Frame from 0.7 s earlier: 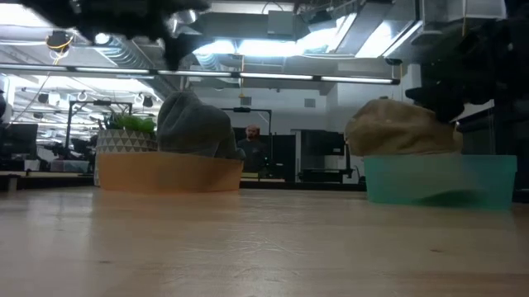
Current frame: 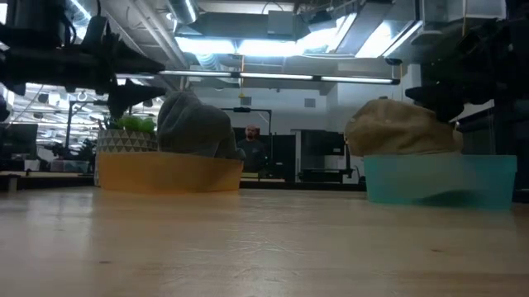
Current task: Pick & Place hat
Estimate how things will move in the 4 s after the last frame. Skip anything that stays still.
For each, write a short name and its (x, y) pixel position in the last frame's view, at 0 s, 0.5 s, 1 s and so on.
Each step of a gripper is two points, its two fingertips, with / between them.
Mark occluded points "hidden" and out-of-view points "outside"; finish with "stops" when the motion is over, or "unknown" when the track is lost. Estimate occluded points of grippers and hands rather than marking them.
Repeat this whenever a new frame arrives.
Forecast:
robot's left gripper: (167, 90)/(166, 68) (154, 94)/(153, 74) (150, 95)/(148, 75) stops

